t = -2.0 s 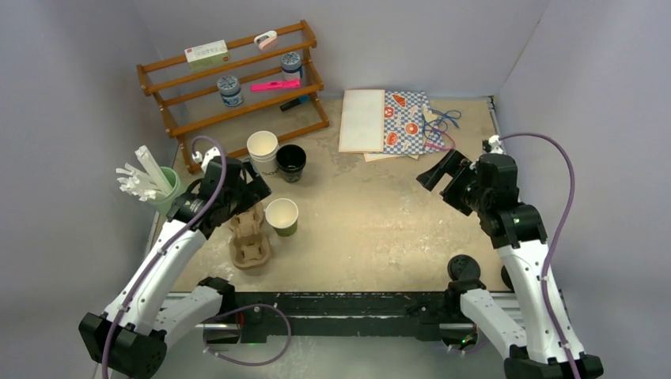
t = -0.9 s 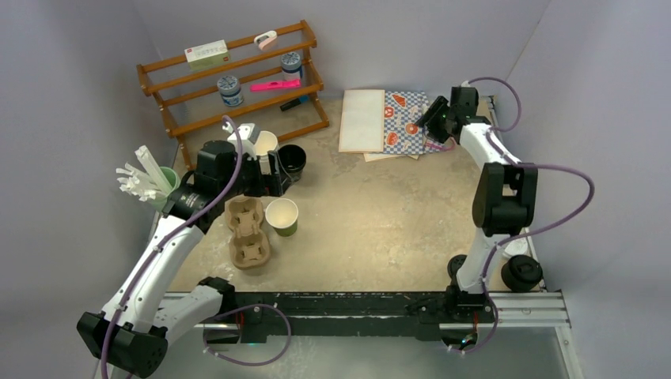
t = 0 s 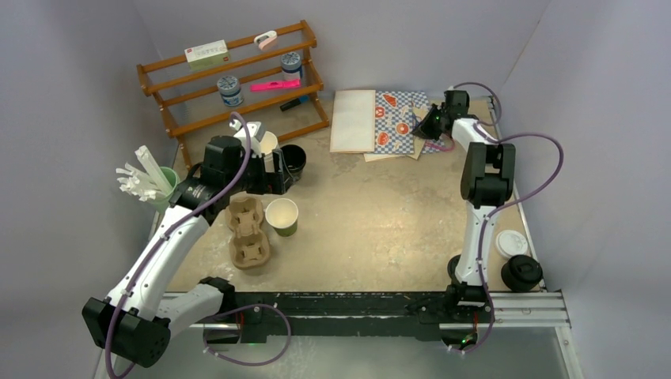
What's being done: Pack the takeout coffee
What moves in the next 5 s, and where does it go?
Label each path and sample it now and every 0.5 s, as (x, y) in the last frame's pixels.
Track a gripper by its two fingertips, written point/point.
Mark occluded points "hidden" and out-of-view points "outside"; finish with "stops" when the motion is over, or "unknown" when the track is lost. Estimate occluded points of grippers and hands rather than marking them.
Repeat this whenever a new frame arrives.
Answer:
blue checkered paper bag: (373, 122) (373, 122) (373, 122) (372, 122) (373, 119) (386, 119) (383, 154) (386, 181) (389, 190) stops
robot's left gripper: (266, 178)/(294, 180) (269, 170)/(296, 172) (271, 172)/(297, 176) (270, 173)/(297, 177) (270, 174)/(297, 177) (284, 169)/(311, 170) (333, 171)/(360, 174) (357, 186)/(382, 191) (344, 191)/(345, 191) (355, 198)/(375, 201) (359, 202)/(372, 203)
robot's right gripper: (413, 132)/(414, 132) (419, 104)/(423, 108) (411, 132)/(419, 140) (407, 131)/(413, 138) (403, 128)/(403, 128) (417, 105)/(417, 105) (406, 158)/(406, 158) (403, 181)/(403, 181) (416, 193)/(416, 193) (410, 195)/(410, 195) (409, 197)/(409, 197)

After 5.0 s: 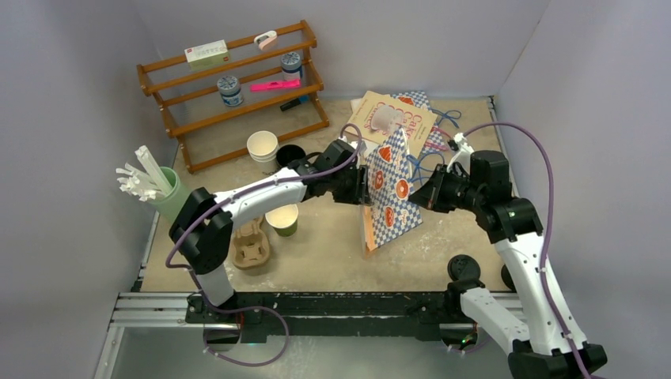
blue checkered paper bag: (390, 191) (376, 197) (371, 201) (379, 216) (379, 218) (378, 217) (377, 217) (377, 217) (378, 212) (380, 204) (388, 198)
robot's left gripper: (359, 202)/(370, 202) (341, 209)/(345, 208) (348, 208)/(352, 208) (349, 207)/(353, 207) (350, 207)/(351, 207) (347, 209)/(348, 209) (347, 209)/(348, 209) (345, 209)/(346, 209) (342, 211)/(343, 211) (342, 209)/(343, 208) (338, 216)/(345, 214)
robot's right gripper: (410, 197)/(410, 197) (418, 203)/(430, 206) (411, 169)/(419, 170) (395, 176)/(407, 178) (404, 190)/(421, 195) (413, 203)/(426, 208) (408, 203)/(420, 207) (413, 203)/(426, 208) (408, 205)/(408, 205) (414, 183)/(414, 183) (406, 178)/(406, 178)

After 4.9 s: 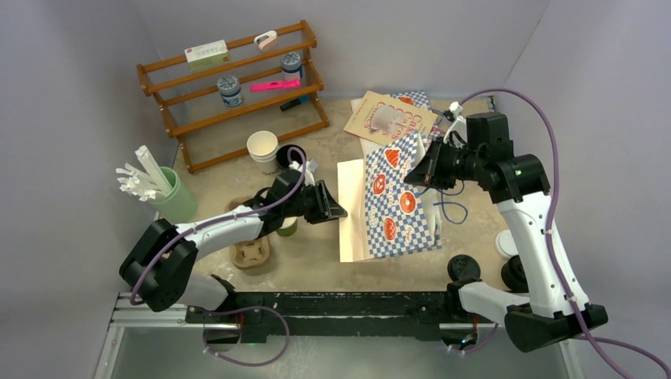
blue checkered paper bag: (388, 200) (387, 185) (402, 203) (391, 212) (386, 217) (386, 217) (386, 217) (386, 217) (384, 217) (373, 221) (363, 224)
robot's left gripper: (339, 215)/(345, 213) (336, 224)/(343, 221) (328, 202)/(339, 200) (368, 185)/(390, 185) (345, 192)/(361, 190) (313, 208)/(326, 206) (276, 195)/(287, 193) (253, 203)/(264, 200) (246, 205)/(258, 202) (253, 199)/(266, 196) (290, 204)/(305, 201)
robot's right gripper: (407, 178)/(407, 178) (408, 166)/(408, 166) (427, 166)/(427, 166) (400, 164)/(415, 170) (397, 175)/(413, 179) (369, 204)/(382, 204) (325, 218)/(336, 215) (308, 220)/(318, 212) (307, 230)/(315, 220) (315, 227)/(315, 227) (337, 194)/(337, 194)

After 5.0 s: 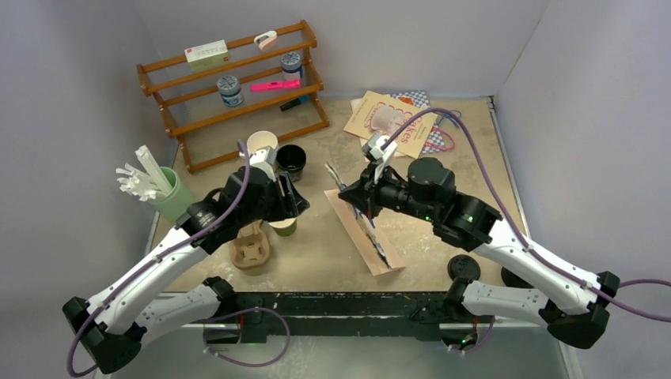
blue checkered paper bag: (363, 223) (365, 220) (365, 220) (364, 221) (374, 217) (389, 211) (397, 211) (406, 206) (412, 208) (381, 215) (374, 215)
robot's left gripper: (293, 206)/(308, 204) (325, 226)/(341, 222) (340, 230)/(349, 227) (348, 235)/(354, 233) (351, 236)/(351, 236) (355, 235)/(356, 235) (361, 236)/(361, 236) (357, 241)/(363, 239) (351, 219)/(362, 218) (364, 180)/(389, 184) (359, 187)/(389, 194)
robot's right gripper: (339, 193)/(339, 193) (346, 189)/(346, 189) (347, 187)/(347, 187) (348, 186)/(348, 186) (375, 167)/(375, 167) (415, 151)/(415, 151) (419, 146)/(419, 146) (411, 144)/(411, 144) (412, 142)/(412, 142) (389, 149)/(389, 149) (380, 151)/(380, 151)

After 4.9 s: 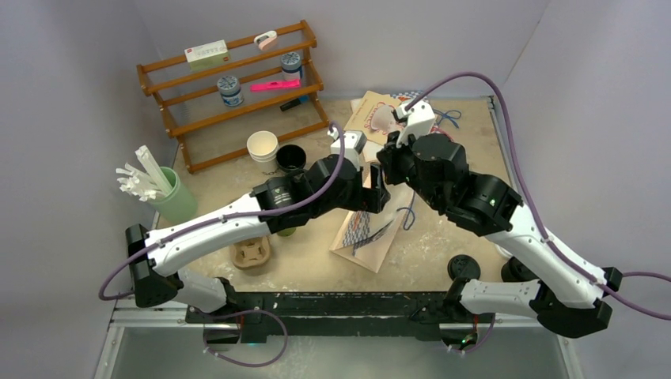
blue checkered paper bag: (374, 215) (373, 216) (374, 214) (378, 210) (375, 211) (367, 207) (366, 204) (368, 206) (363, 203) (364, 194) (372, 191)
robot's left gripper: (358, 190)/(389, 196) (366, 182)/(380, 186) (366, 183)/(368, 183) (360, 185)/(361, 185) (351, 186)/(353, 187) (338, 183)/(339, 183) (325, 172)/(326, 172) (320, 175)/(322, 176) (309, 173)/(310, 174) (307, 172)/(312, 173) (316, 175)/(342, 178)
robot's right gripper: (379, 151)/(379, 151) (380, 151)/(380, 151) (380, 156)/(403, 151) (391, 171)/(418, 175) (376, 177)/(394, 182) (387, 184)/(388, 185) (403, 184)/(404, 184) (407, 186)/(408, 186) (414, 188)/(415, 188) (418, 171)/(421, 171) (406, 157)/(414, 157)

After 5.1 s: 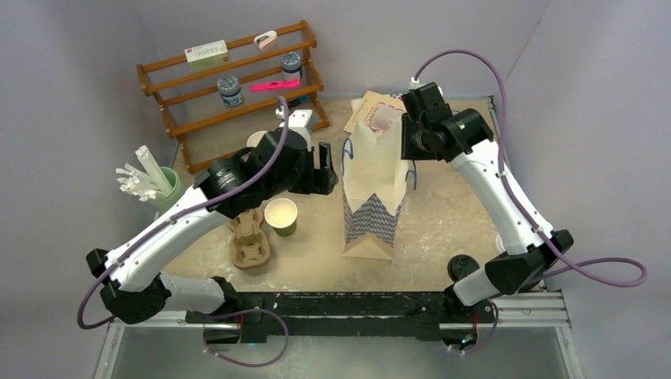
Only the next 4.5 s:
green paper cup: (282, 217) (282, 217) (282, 217) (282, 217) (285, 212) (293, 201) (298, 190) stops
robot's left gripper: (310, 175)/(337, 178) (260, 199)/(280, 194) (254, 224)/(267, 218) (261, 216)/(275, 210) (267, 218)/(271, 217) (276, 202)/(277, 201) (285, 188)/(288, 188) (267, 192)/(283, 190) (247, 204)/(264, 202) (252, 210)/(264, 209)
robot's right gripper: (406, 153)/(417, 153) (390, 143)/(418, 143) (348, 129)/(370, 123) (302, 156)/(320, 146) (300, 156)/(314, 147) (305, 160)/(319, 151) (316, 160)/(330, 151) (308, 163)/(323, 153) (293, 182)/(304, 172) (295, 185)/(306, 176)

